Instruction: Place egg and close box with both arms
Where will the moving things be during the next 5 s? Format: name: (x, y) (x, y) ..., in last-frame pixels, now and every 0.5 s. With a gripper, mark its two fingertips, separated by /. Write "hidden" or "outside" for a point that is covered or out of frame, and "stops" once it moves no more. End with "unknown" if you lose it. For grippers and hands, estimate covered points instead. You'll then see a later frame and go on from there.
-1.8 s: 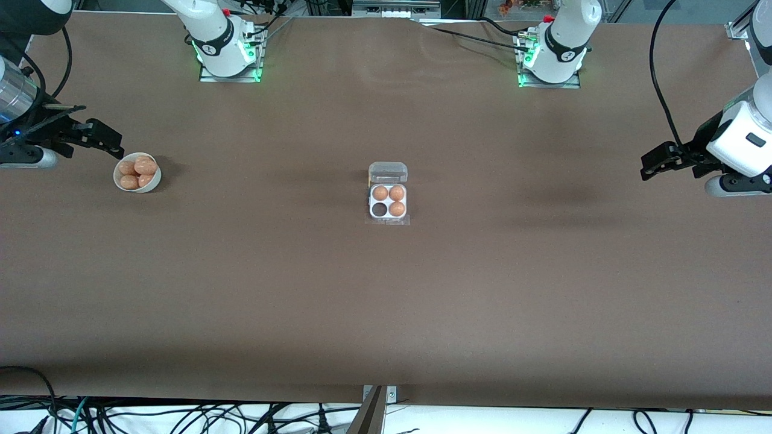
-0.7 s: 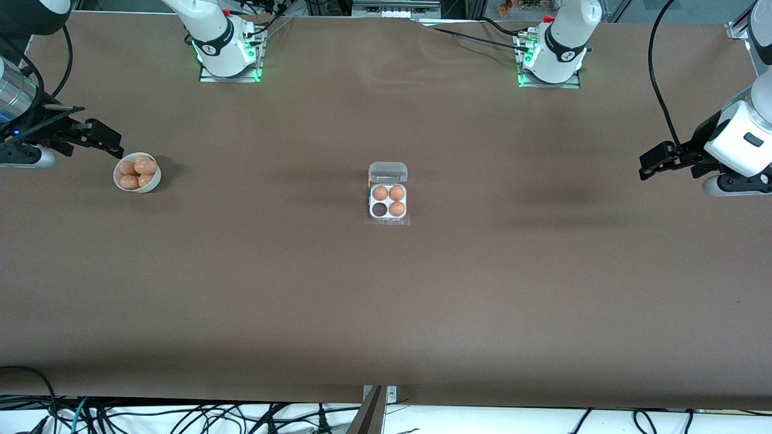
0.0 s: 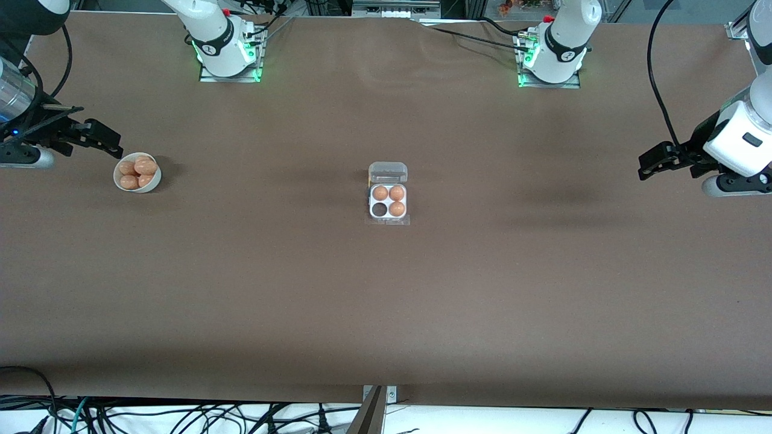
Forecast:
robot's right gripper: (72, 152)/(118, 154) (72, 152)/(118, 154) (73, 152)/(119, 154) (86, 160)/(128, 164) (101, 177)/(136, 192) (115, 188)/(142, 211) (127, 175)/(144, 199) (129, 165)/(144, 189) (136, 157)/(149, 182) (133, 151)/(147, 177) (132, 149)/(146, 174)

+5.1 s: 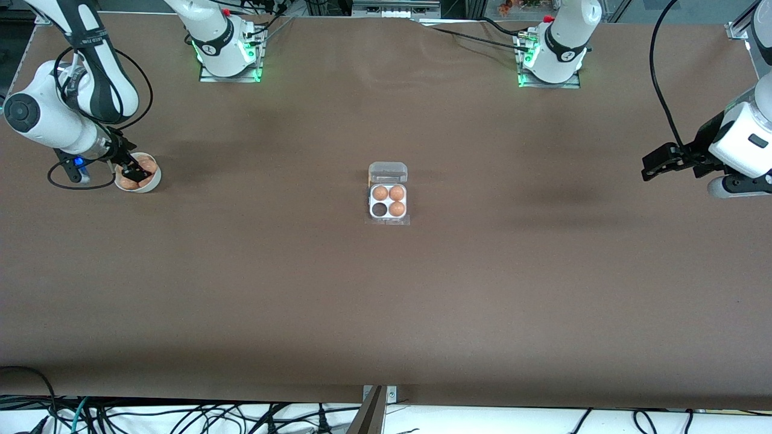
brown egg: (141, 168) (141, 168) (141, 168) (141, 170) (141, 172) (153, 177) (196, 186) (251, 193) (298, 208) (329, 218) (346, 221)
robot's right gripper: (133, 149)/(147, 174) (138, 154)/(149, 173) (138, 160)/(147, 175) (138, 165)/(146, 178) (135, 167)/(143, 181) (139, 175)/(150, 188) (183, 187)/(197, 197) (240, 194)/(256, 200) (295, 211)/(313, 211) (322, 226)/(339, 220) (348, 237)/(363, 227)

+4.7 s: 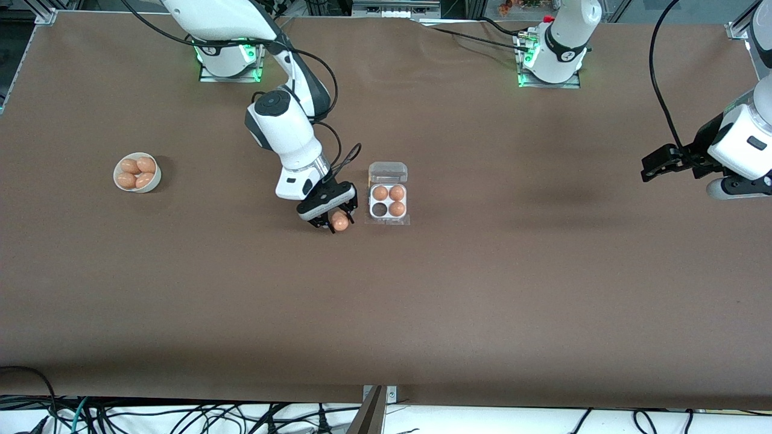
brown egg: (340, 221) (350, 221) (360, 221) (352, 221) (343, 221) (354, 224) (367, 223) (374, 219) (379, 213) stops
robot's right gripper: (333, 232)/(350, 223) (357, 234)/(371, 223) (359, 232)/(371, 220) (335, 228)/(347, 215) (335, 232)/(345, 215) (354, 235)/(361, 218) (371, 232)/(376, 214) (379, 230)/(382, 212) (383, 222)/(385, 205) (386, 217)/(387, 200) (388, 214)/(388, 197)

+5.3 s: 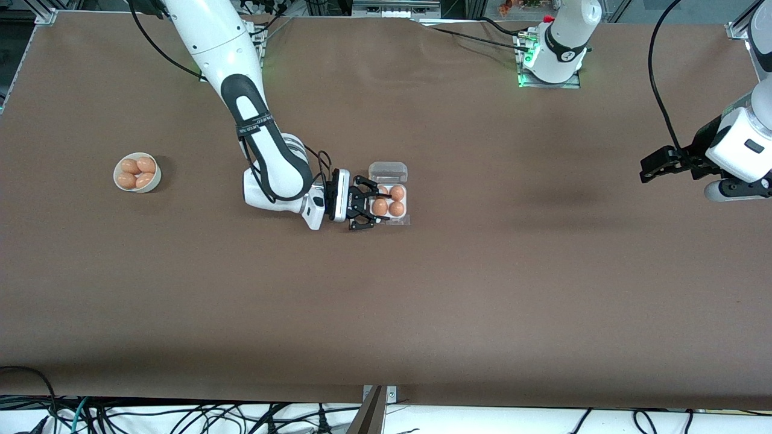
robot's left gripper: (644, 178)/(691, 174) (644, 178)/(691, 174) (645, 178)/(693, 175) (643, 180)/(690, 177) (638, 183)/(685, 179) (625, 184)/(671, 182) (596, 185)/(626, 184) (529, 171)/(536, 170) (493, 161)/(494, 161) (444, 132)/(444, 132) (409, 129)/(409, 129)
robot's right gripper: (389, 217)/(390, 197) (384, 227)/(387, 194) (316, 261)/(326, 226) (219, 264)/(242, 233) (152, 226)/(189, 214) (109, 157)/(154, 160) (68, 134)/(117, 141) (56, 136)/(101, 145) (54, 143)/(99, 153) stops

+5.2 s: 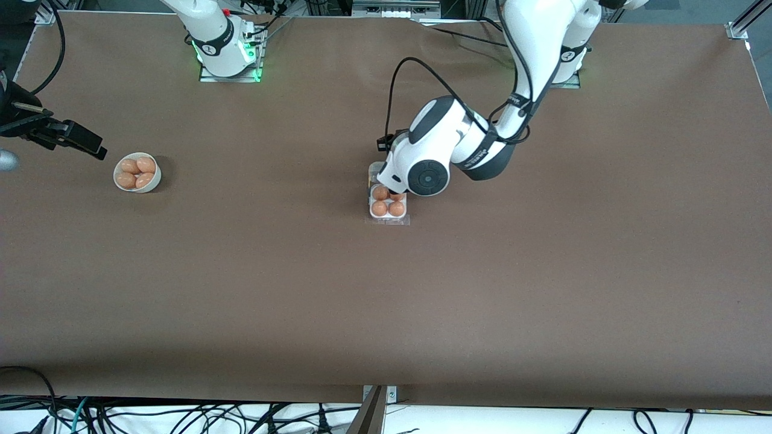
robot's left gripper: (397, 133)/(398, 133) (386, 134)/(387, 134) (382, 138)/(382, 138) (385, 147)/(386, 147) (384, 159)/(384, 159) (385, 180)/(385, 179) (398, 195)/(404, 194) (446, 220)/(479, 212) (507, 243)/(547, 234) (608, 218)/(656, 212) (647, 181)/(696, 178)

